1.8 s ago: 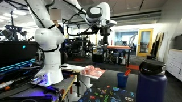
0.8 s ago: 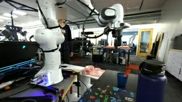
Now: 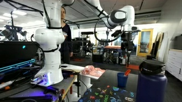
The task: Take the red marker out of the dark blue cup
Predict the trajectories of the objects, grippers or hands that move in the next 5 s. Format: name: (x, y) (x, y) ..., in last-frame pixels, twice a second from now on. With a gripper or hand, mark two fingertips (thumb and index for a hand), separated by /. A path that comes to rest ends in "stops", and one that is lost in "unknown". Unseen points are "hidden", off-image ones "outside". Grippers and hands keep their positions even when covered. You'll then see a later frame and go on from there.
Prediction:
human hand on the left: (65, 33)/(67, 35) (65, 35)/(66, 37) (65, 37)/(66, 39) (64, 39)/(65, 40) (64, 40)/(65, 42) (63, 42)/(64, 44) stops
gripper: (129, 57)/(124, 55) (130, 61)/(125, 59) (129, 64)/(123, 62) (131, 67)/(124, 63) (132, 69)/(124, 65) (131, 70)/(124, 66) (130, 73)/(123, 68) (132, 73)/(124, 68) (132, 74)/(124, 69) (131, 75)/(126, 72) (130, 75)/(127, 73)

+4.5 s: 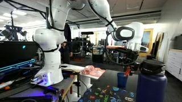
marker with red cap: (125, 77) (125, 77) (125, 77) (127, 74) (127, 69) (127, 62) (128, 60) (125, 60) (122, 60) (118, 63) (114, 67)
human hand on the left: (64, 43)/(65, 44) (64, 42)/(65, 44) (63, 41)/(64, 43) outside outside outside outside outside (68, 35)/(70, 37) (68, 36)/(70, 39) (68, 39)/(70, 42)
gripper: (131, 75)/(125, 72) (130, 75)/(127, 73) (130, 75)/(128, 73) (133, 71)/(131, 70) (133, 66)/(131, 65) (133, 59)/(131, 58) (134, 57)/(132, 56) (132, 56)/(130, 55) (127, 56)/(126, 55) (122, 61)/(121, 60) (118, 66)/(117, 65)

